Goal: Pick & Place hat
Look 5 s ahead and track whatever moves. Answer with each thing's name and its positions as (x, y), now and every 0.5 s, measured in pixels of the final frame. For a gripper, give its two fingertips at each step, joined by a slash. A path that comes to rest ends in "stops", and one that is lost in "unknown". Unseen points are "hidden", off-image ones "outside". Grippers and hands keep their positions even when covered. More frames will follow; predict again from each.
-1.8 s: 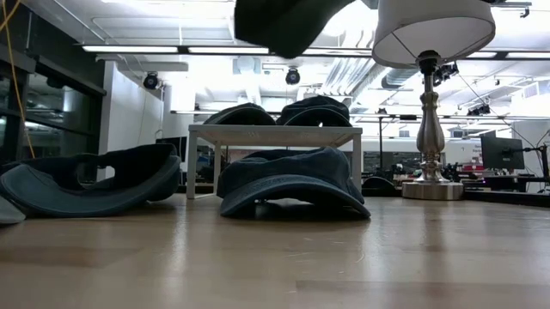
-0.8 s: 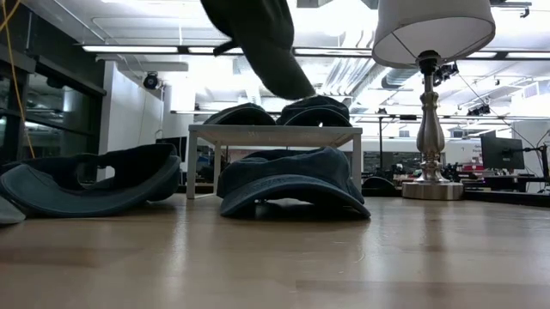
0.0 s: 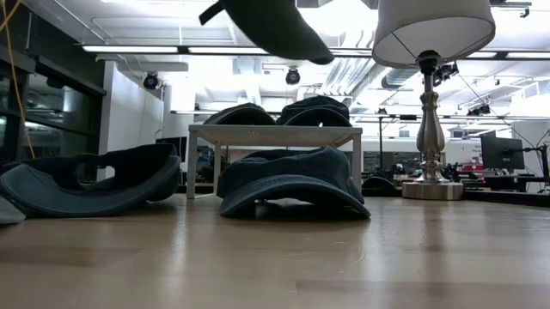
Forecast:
olive green baseball cap: (265, 0) (260, 0) (274, 1) (283, 2) (291, 3) (297, 2) (294, 11) (294, 23) (293, 24) (298, 30) (301, 36)
robot's right gripper: outside outside outside outside outside outside outside (311, 17)/(311, 17) (308, 14)/(308, 14) (310, 18)/(310, 18) (316, 24)/(316, 24)

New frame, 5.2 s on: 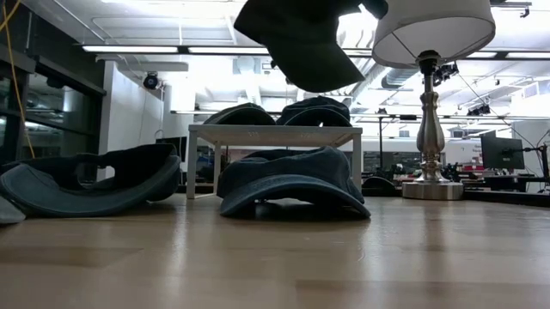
olive green baseball cap: (297, 33) (295, 32) (300, 34) (315, 23) (284, 25) (225, 25) (208, 16) (219, 42) (221, 48) stops
robot's left gripper: outside outside outside outside outside outside outside outside outside outside (233, 3)/(233, 1)
robot's right gripper: (313, 22)/(313, 22) (309, 20)/(309, 20) (314, 23)/(314, 23) (334, 4)/(335, 8) outside outside outside outside/(375, 0) stops

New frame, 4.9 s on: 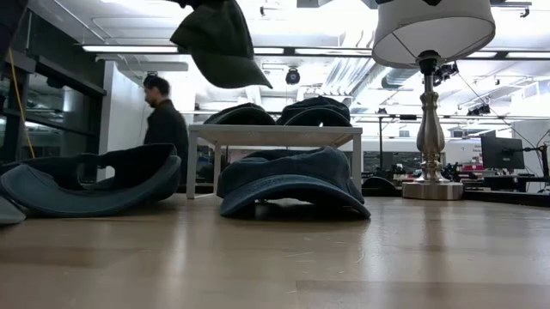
olive green baseball cap: (218, 45) (226, 59) (222, 67) (226, 83) (226, 89) stops
robot's left gripper: outside (238, 13)/(237, 12) (235, 21)/(235, 19) (240, 48)/(239, 45) (239, 62)/(239, 60) stops
robot's right gripper: outside/(376, 3) outside/(376, 4) (376, 2)/(377, 7) (376, 2)/(378, 7) (376, 2)/(377, 7) outside (277, 28)/(281, 32) (265, 96)/(268, 83) (258, 112)/(260, 97) (257, 112)/(258, 101) (256, 108)/(256, 107)

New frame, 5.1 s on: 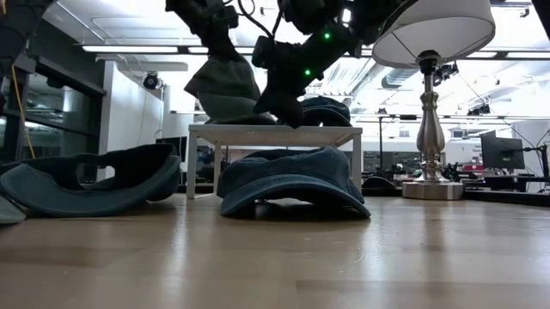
robot's left gripper: (240, 61)/(240, 58) (244, 61)/(244, 59) (243, 62)/(243, 59) (243, 62)/(243, 59) (243, 62)/(243, 59) (243, 62)/(243, 59) (244, 60)/(244, 57) (242, 65)/(242, 57) (240, 67)/(241, 60) (228, 51)/(233, 50) (216, 65)/(223, 62)
robot's right gripper: (256, 110)/(256, 110) (253, 76)/(253, 76) (259, 74)/(259, 74) (257, 90)/(257, 90) (257, 101)/(257, 101) (262, 109)/(262, 109) (264, 113)/(264, 113) stops

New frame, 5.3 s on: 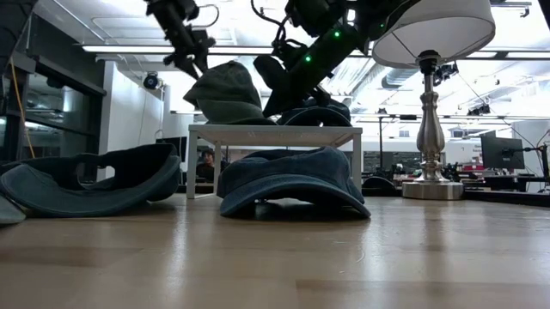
robot's left gripper: (201, 80)/(210, 78) (206, 106)/(216, 99) (222, 127)/(230, 117) (234, 128)/(241, 116) (242, 124)/(246, 111) (247, 123)/(249, 108) (247, 126)/(250, 111) (246, 127)/(250, 113) (247, 127)/(251, 114) stops
robot's right gripper: (266, 114)/(266, 114) (267, 117)/(267, 117) (268, 118)/(268, 118) (267, 119)/(267, 119) (267, 119)/(267, 119) (266, 118)/(266, 118) (266, 98)/(266, 98) (248, 49)/(252, 51) (233, 38)/(248, 46) (218, 56)/(235, 64) (227, 69)/(243, 72)

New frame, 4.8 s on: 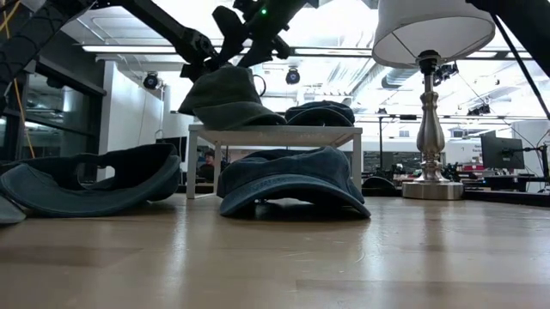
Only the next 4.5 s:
olive green baseball cap: (228, 100) (227, 102) (227, 102) (227, 101) (227, 102) (227, 102) (229, 100) (232, 92) (236, 80) (242, 72)
robot's left gripper: (245, 130)/(250, 117) (245, 131)/(250, 118) (245, 131)/(249, 119) (244, 132)/(249, 120) (244, 132)/(248, 121) (244, 133)/(248, 121) (243, 133)/(248, 121) (243, 122)/(247, 109) (246, 116)/(250, 103) (250, 97)/(255, 86)
robot's right gripper: (223, 64)/(240, 69) (234, 71)/(243, 73) (235, 63)/(237, 63) (232, 59)/(243, 60) (236, 65)/(244, 69) (241, 72)/(245, 73) (246, 75)/(246, 75) (251, 62)/(251, 62) (257, 45)/(258, 45) (256, 40)/(256, 40)

